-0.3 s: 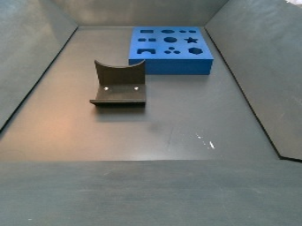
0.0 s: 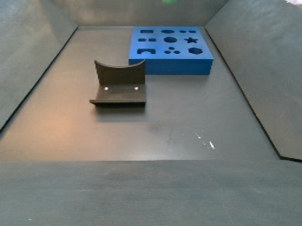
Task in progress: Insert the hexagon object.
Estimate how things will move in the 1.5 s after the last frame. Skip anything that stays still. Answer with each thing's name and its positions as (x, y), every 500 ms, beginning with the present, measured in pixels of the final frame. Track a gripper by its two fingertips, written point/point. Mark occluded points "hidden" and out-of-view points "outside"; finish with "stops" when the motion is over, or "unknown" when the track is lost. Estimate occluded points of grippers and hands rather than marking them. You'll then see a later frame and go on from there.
robot gripper: outside (190, 24)/(207, 24) (192, 29)/(209, 29) (191, 30)/(208, 30)

